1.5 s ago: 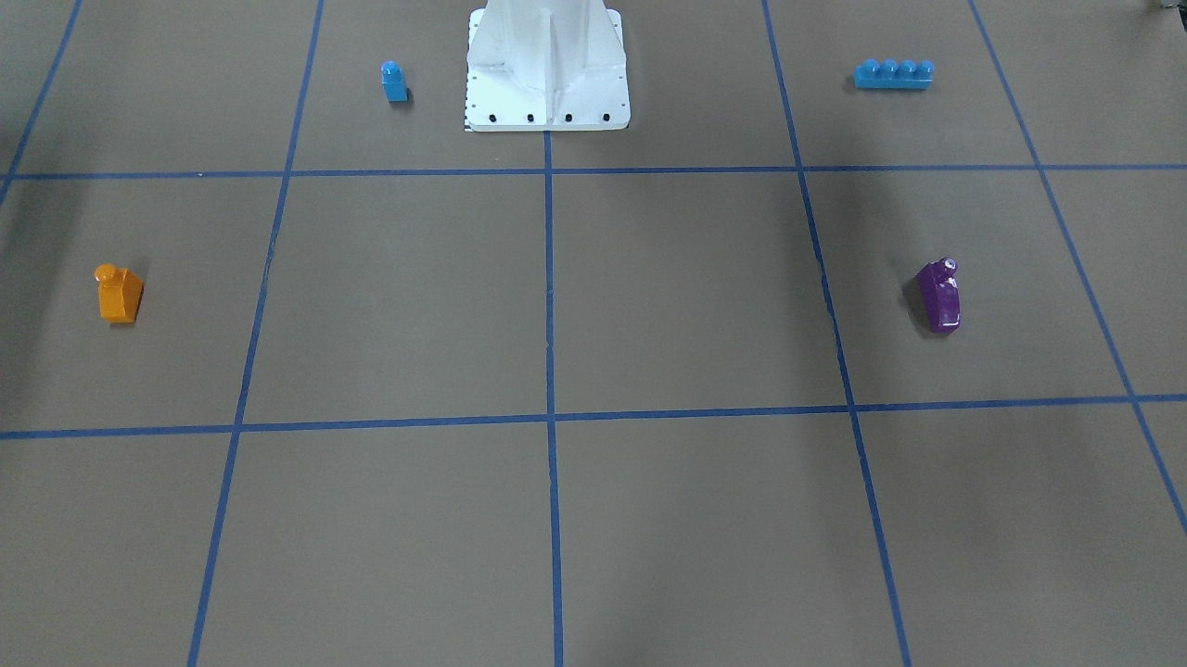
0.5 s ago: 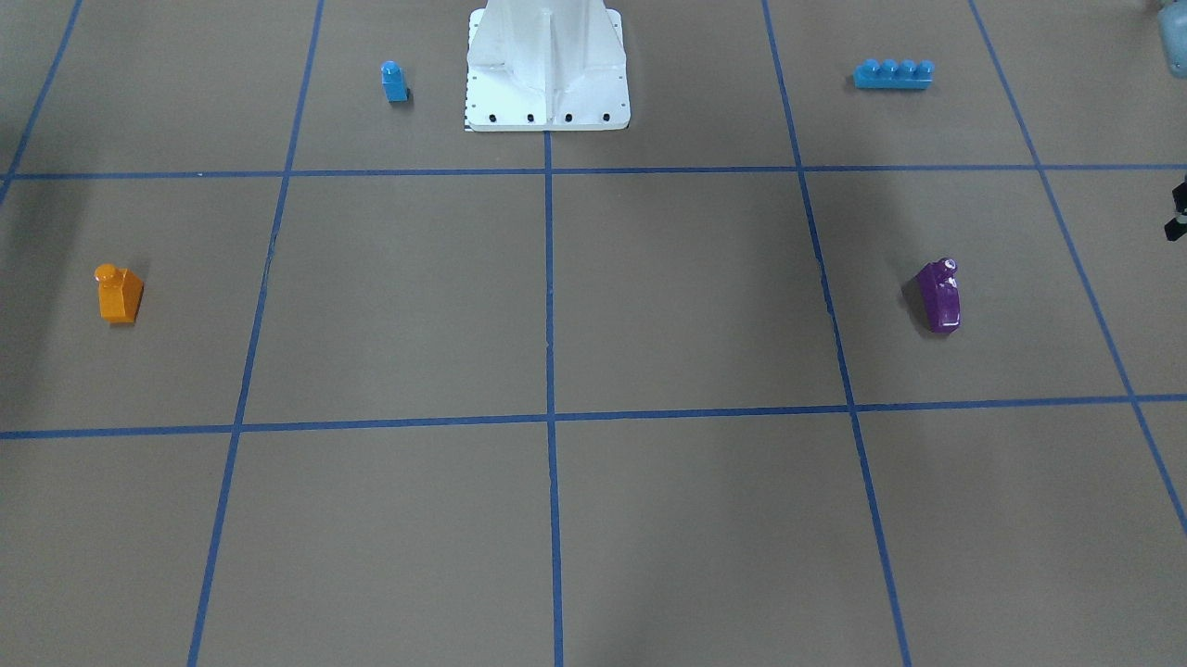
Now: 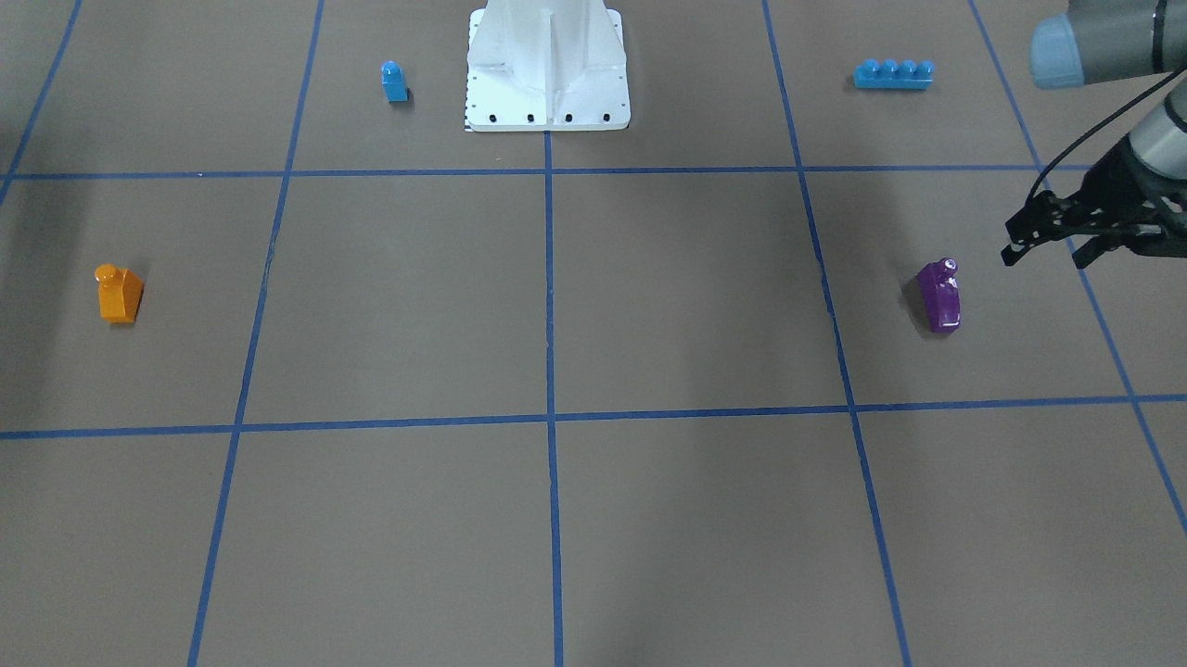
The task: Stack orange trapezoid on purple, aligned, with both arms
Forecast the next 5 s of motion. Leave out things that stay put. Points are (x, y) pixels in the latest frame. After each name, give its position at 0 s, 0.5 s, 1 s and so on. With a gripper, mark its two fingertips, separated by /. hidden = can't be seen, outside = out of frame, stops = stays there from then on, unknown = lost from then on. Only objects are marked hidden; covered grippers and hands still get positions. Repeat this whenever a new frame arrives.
purple trapezoid block: (938, 296) (938, 296) (938, 296) (938, 296) (938, 296) (873, 297) (731, 319) (607, 341) (552, 358) (543, 362) (543, 363)
robot's left gripper: (1073, 265)/(1006, 261) (984, 262)/(924, 264) (969, 265)/(911, 268) (962, 273)/(909, 275) (934, 274)/(912, 275) (908, 266)/(886, 265) (773, 279)/(748, 275) (604, 318)/(578, 313) (563, 336)/(539, 331) (558, 340)/(531, 332) (577, 362)/(512, 344)

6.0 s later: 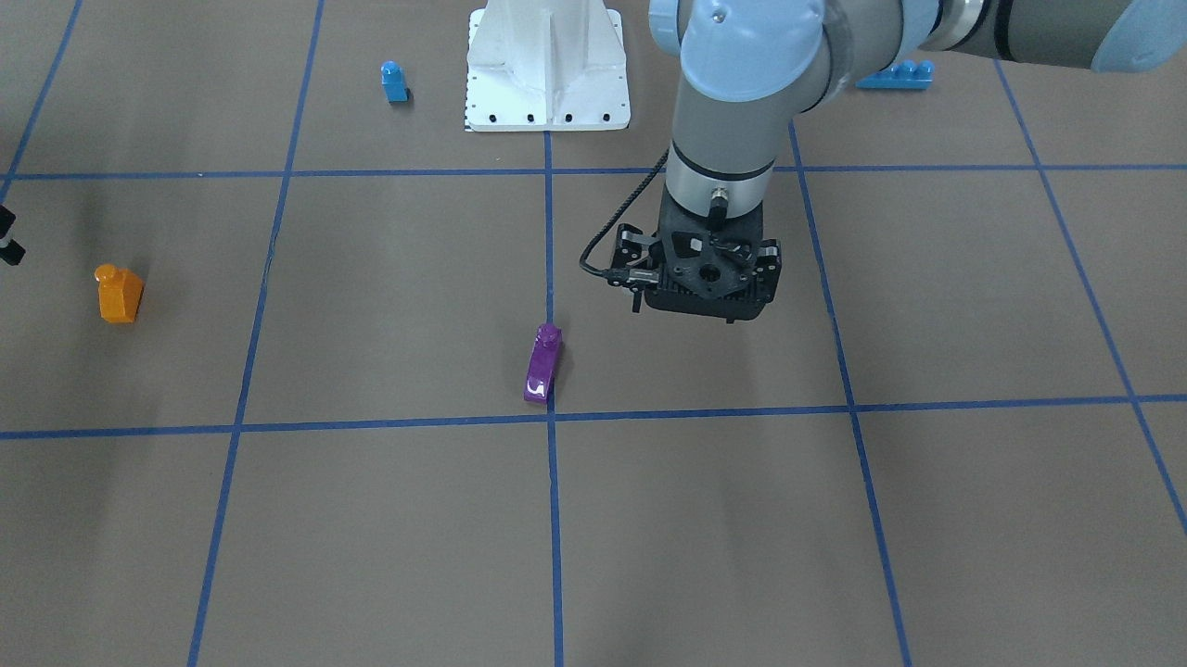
orange trapezoid block: (119, 295) (119, 295) (119, 295) (122, 295) (133, 296) (144, 298) (230, 311) (377, 335) (461, 343) (511, 343) (550, 342)
robot's left gripper: (722, 317)/(637, 306) (775, 315)/(689, 304) (779, 316)/(693, 305) (780, 317)/(695, 306) (785, 318)/(701, 308) (786, 316)/(702, 306) (849, 323)/(763, 311) (968, 334)/(880, 321) (1076, 334)/(985, 320) (1098, 331)/(1007, 318) (1096, 331)/(1005, 318)
robot's right gripper: (17, 260)/outside (76, 272)/(11, 272) (132, 285)/(70, 282) (143, 291)/(80, 287) (154, 294)/(108, 292) (157, 286)/(134, 287) (220, 318)/(195, 319) (379, 343)/(351, 341) (536, 328)/(510, 322) (576, 345)/(551, 337) (567, 344)/(543, 336)

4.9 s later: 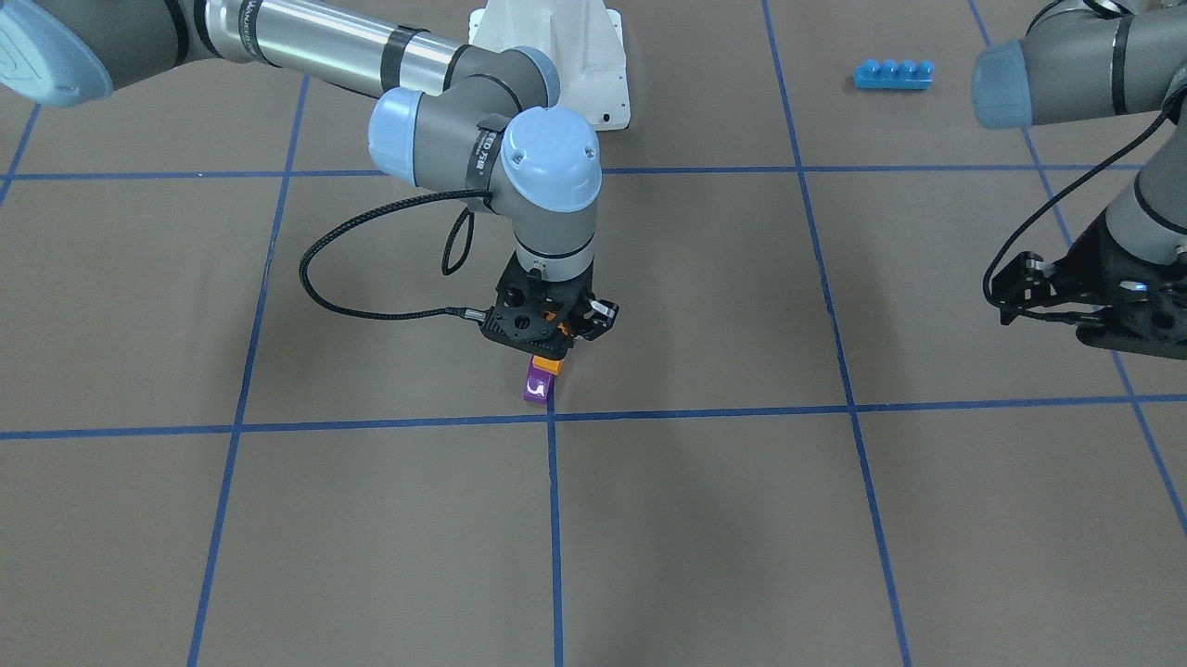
robot's left gripper: (1096, 331)/(1006, 318) (1095, 331)/(1005, 318) (1095, 331)/(1004, 318) (1094, 332)/(1004, 318) (1094, 332)/(1004, 319) (1094, 332)/(1004, 320) (1094, 333)/(1004, 321) (1093, 334)/(1004, 321) (1123, 336)/(1032, 318) outside/(1146, 288) outside/(1184, 264)
robot's right gripper: (570, 344)/(546, 336) (561, 342)/(538, 334) (560, 341)/(537, 333) (562, 338)/(539, 330) (561, 336)/(539, 329) (568, 341)/(545, 334) (571, 344)/(548, 338) (585, 351)/(532, 336) (492, 342)/(419, 326) (209, 341)/(126, 336) outside

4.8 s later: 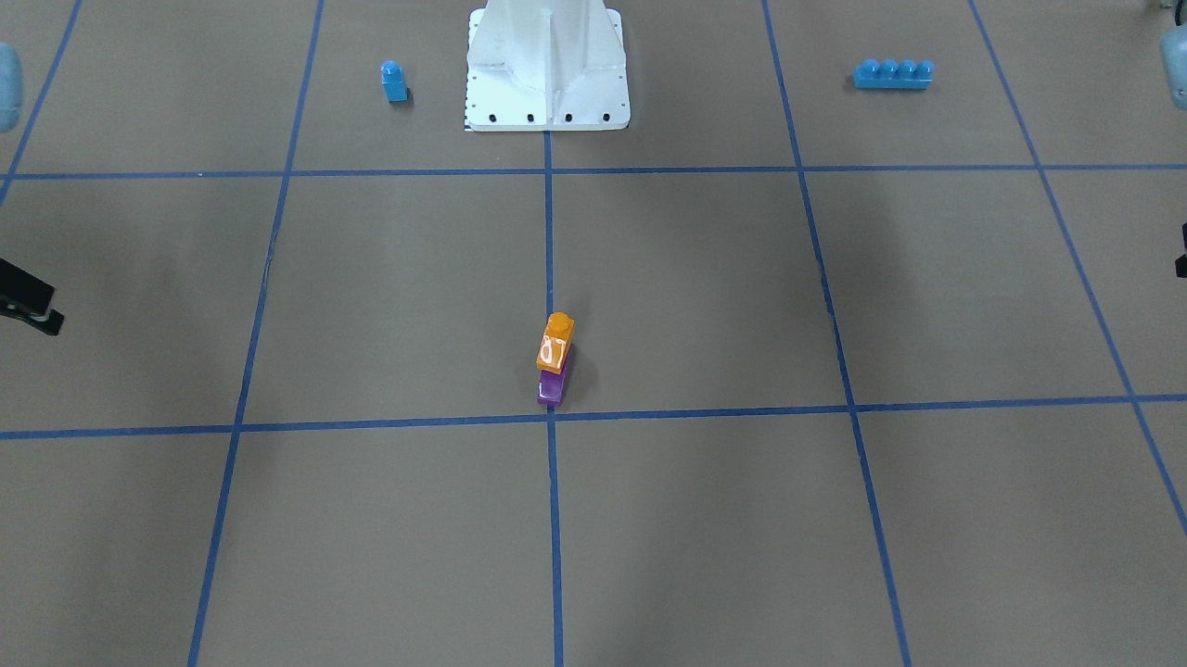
robot's left gripper: outside/(1178, 273) outside outside outside outside outside outside stops
robot's right gripper: (59, 327)/outside outside outside outside outside outside outside outside outside stops

